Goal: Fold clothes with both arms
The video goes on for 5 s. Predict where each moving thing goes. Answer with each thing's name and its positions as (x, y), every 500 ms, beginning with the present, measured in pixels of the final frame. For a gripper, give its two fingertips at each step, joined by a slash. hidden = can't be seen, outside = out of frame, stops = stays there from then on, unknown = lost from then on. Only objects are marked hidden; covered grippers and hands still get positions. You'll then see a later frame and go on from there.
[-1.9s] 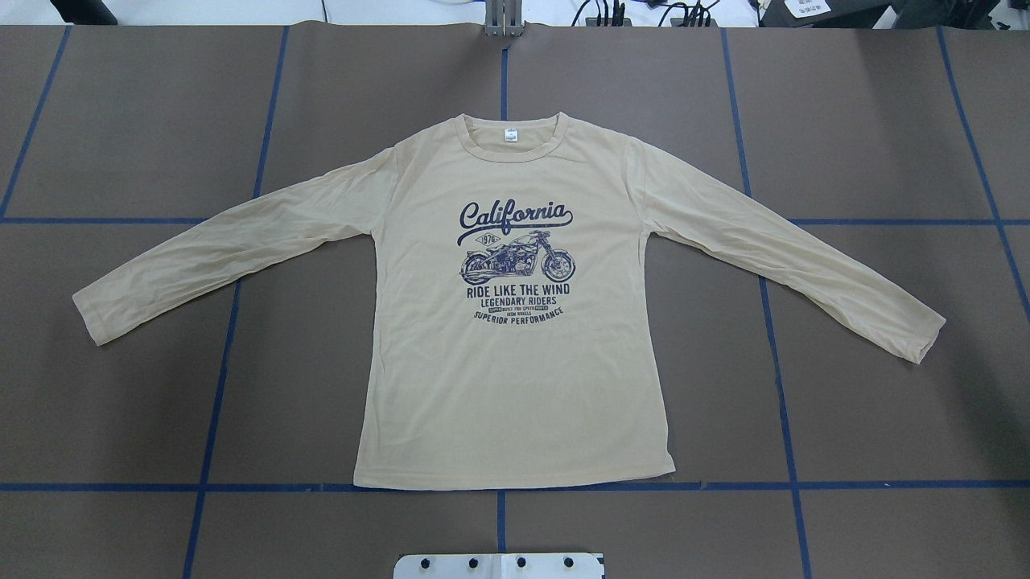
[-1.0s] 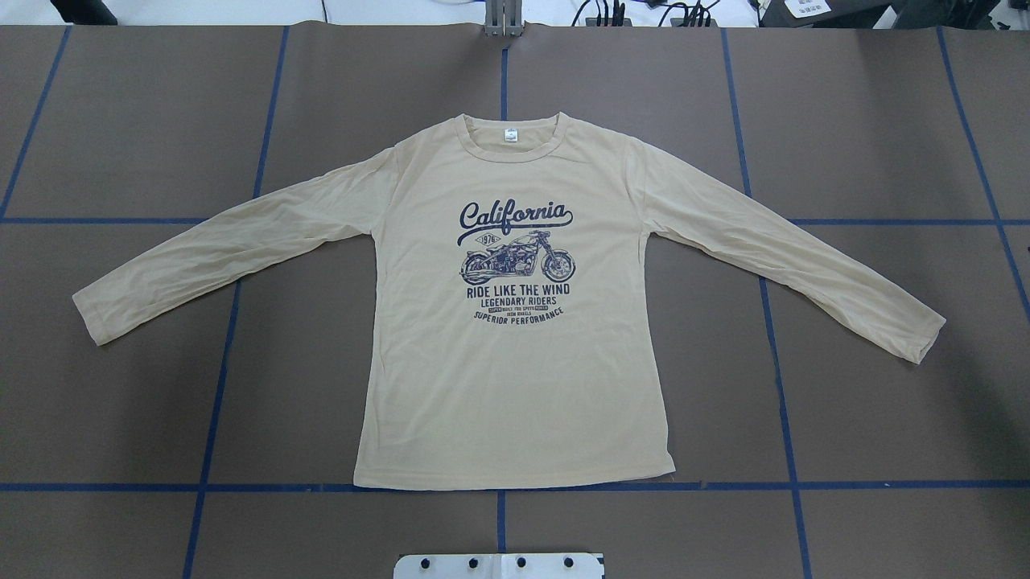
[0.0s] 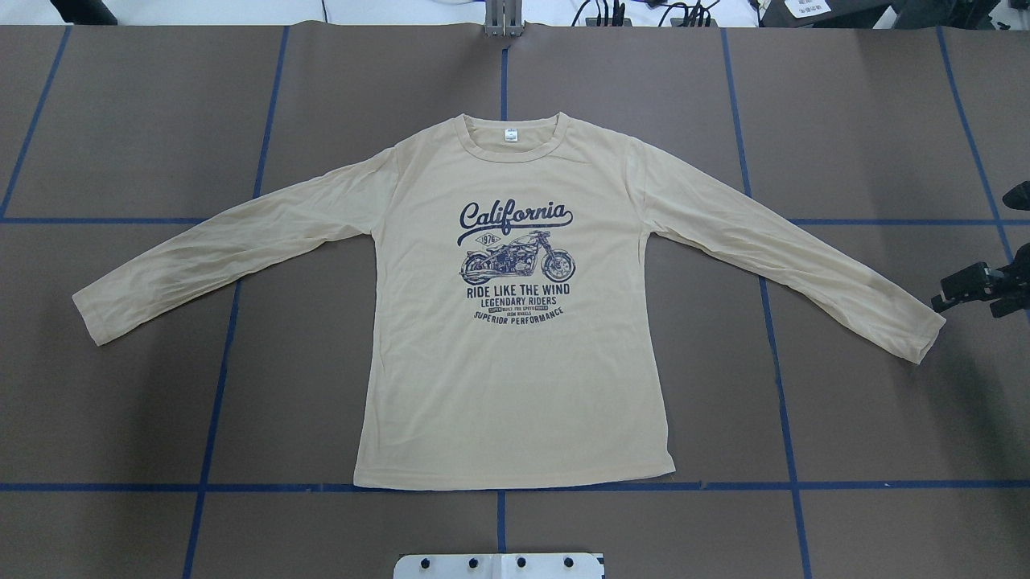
cream long-sleeve shirt: (510, 299) (510, 299) (510, 299) (510, 299) (510, 299) (510, 299) (509, 299) (502, 297) (489, 297) (476, 299) (473, 301)
robot's right gripper: (937, 306)/(992, 311) (910, 303)/(960, 317) (908, 305)/(944, 318) (909, 304)/(949, 318) (914, 308)/(953, 322) (926, 316)/(944, 323) (925, 309)/(926, 309) (804, 249)/(804, 250) (593, 164)/(594, 164) (437, 120)/(438, 121) (382, 157)/(383, 158)

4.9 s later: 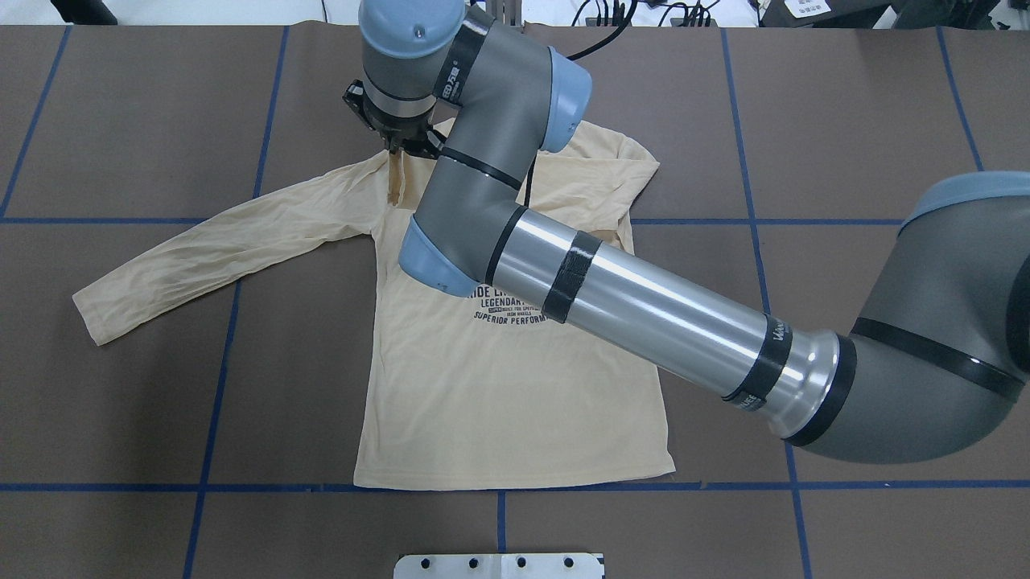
robot's left gripper: outside outside outside outside/(0, 233) (33, 282)/(80, 287) (61, 291)/(96, 295) (70, 293)/(94, 296) (70, 295)/(92, 298) (70, 297)/(89, 299) (79, 299)/(79, 299) (131, 265)/(131, 265)
robot's right gripper: (393, 147)/(394, 148) (354, 165)/(356, 166) (334, 149)/(372, 172) (388, 125)/(442, 165) (512, 144)/(561, 182) (554, 153)/(603, 190) (556, 153)/(605, 191) (555, 154)/(604, 192) (555, 156)/(604, 193) (556, 155)/(605, 193) (622, 156)/(671, 193)

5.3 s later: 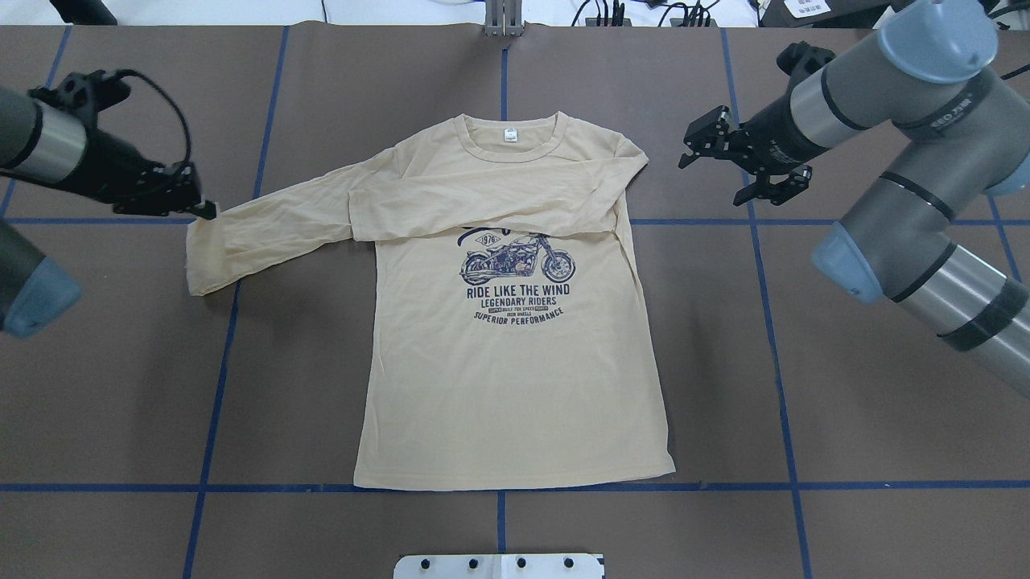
cream long-sleeve shirt: (488, 302) (502, 306) (511, 309) stops
robot's left gripper: (219, 212)/(220, 212) (429, 166)/(429, 166) (562, 171)/(563, 171) (611, 185)/(612, 185) (633, 197)/(634, 196) (643, 199)/(644, 198) (631, 211)/(657, 188) (573, 222)/(617, 187) (456, 215)/(502, 191) (426, 207)/(472, 184) (425, 206)/(471, 184)
robot's right gripper: (682, 165)/(732, 199) (766, 184)/(818, 208) (802, 192)/(854, 213) (814, 195)/(866, 216) (834, 201)/(888, 219) (837, 203)/(891, 221) (838, 204)/(891, 223) (780, 220)/(833, 247) (679, 317)/(727, 354) (643, 401)/(687, 442) (645, 426)/(687, 465)

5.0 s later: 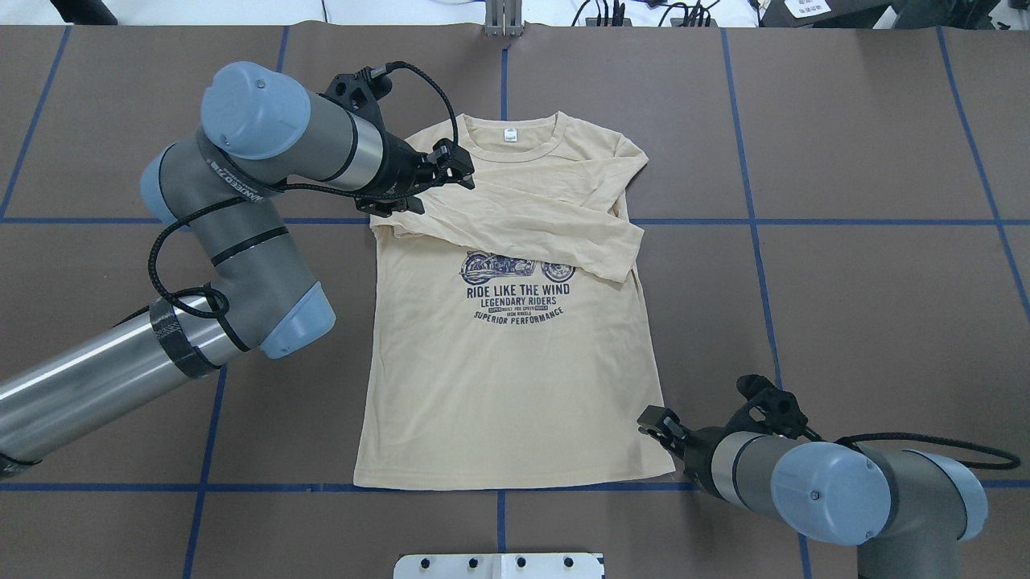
robot's left gripper: (425, 206)/(471, 184) (425, 207)/(471, 184) (425, 206)/(471, 183) (425, 206)/(471, 183) (425, 206)/(471, 183) (425, 206)/(471, 183) (424, 206)/(471, 182) (423, 206)/(470, 182) (418, 210)/(464, 185) (386, 242)/(431, 214) (382, 354)/(430, 326)
robot's right gripper: (645, 426)/(687, 465) (647, 436)/(688, 473) (649, 439)/(690, 476) (647, 440)/(688, 478) (646, 445)/(688, 482) (647, 450)/(688, 486) (651, 453)/(682, 480) (658, 459)/(672, 472) (670, 465)/(670, 465) (689, 469)/(689, 469) (690, 473)/(690, 473)

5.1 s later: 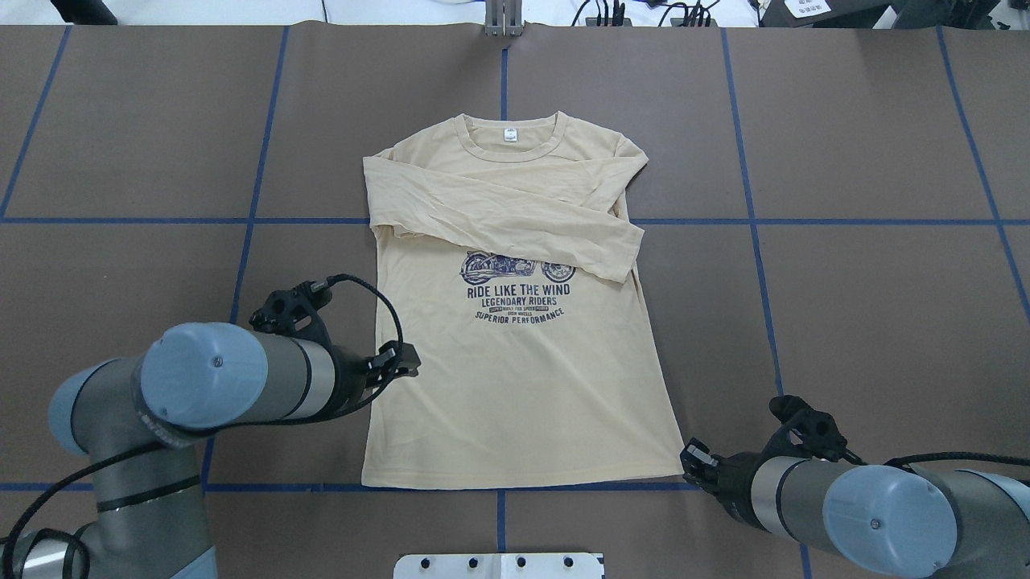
cream long-sleeve shirt: (515, 310) (515, 310) (515, 310) (515, 310) (515, 310) (515, 310) (515, 309) (511, 269) (506, 232) (505, 217) (504, 207)
robot's left gripper: (369, 390)/(417, 362) (348, 447)/(395, 423) (352, 468)/(393, 448) (354, 484)/(392, 465) (354, 484)/(388, 467) (364, 481)/(379, 474) (377, 484)/(377, 483) (360, 344)/(361, 343) (347, 223)/(348, 223) (358, 175)/(359, 174) (365, 138)/(365, 138)
robot's right gripper: (690, 473)/(690, 473) (689, 473)/(690, 473) (689, 473)/(689, 474) (689, 473)/(690, 473) (689, 473)/(690, 473) (689, 473)/(689, 473) (686, 468)/(687, 468) (680, 382)/(680, 382) (667, 244)/(667, 245) (659, 172)/(659, 172) (641, 148)/(641, 148)

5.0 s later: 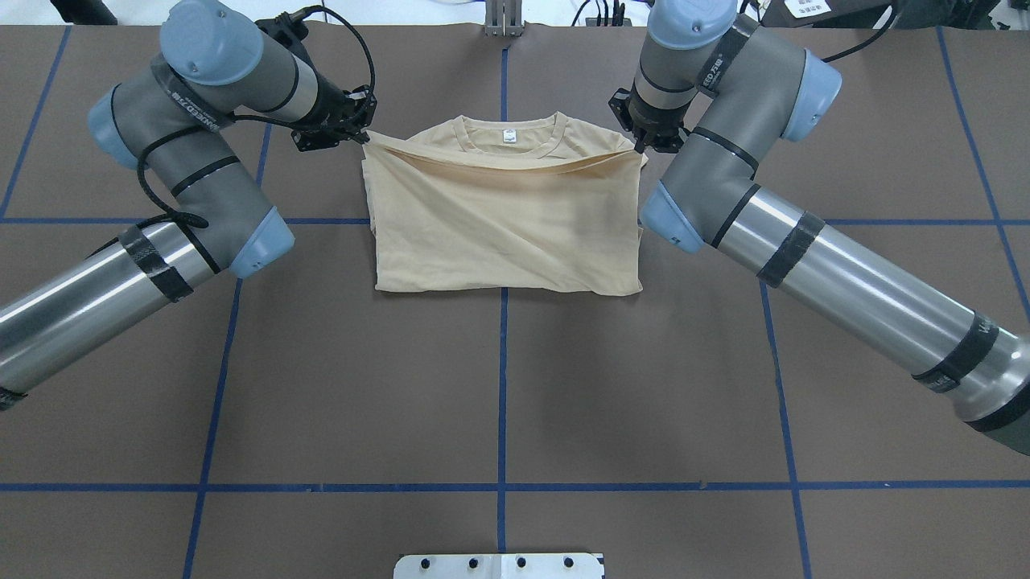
robot's left gripper: (365, 138)/(365, 138) (362, 133)/(363, 133) (362, 140)/(363, 139) (364, 146)/(366, 145) (350, 148)/(373, 134) (342, 125)/(368, 110) (337, 125)/(365, 107) (329, 128)/(358, 109) stops
robot's right gripper: (641, 148)/(641, 148) (635, 139)/(635, 139) (637, 133)/(638, 133) (636, 131)/(636, 131) (620, 122)/(641, 132) (611, 108)/(657, 130) (634, 128)/(682, 151) (614, 184)/(662, 210) (606, 219)/(650, 250) (618, 246)/(657, 277) (620, 269)/(652, 296)

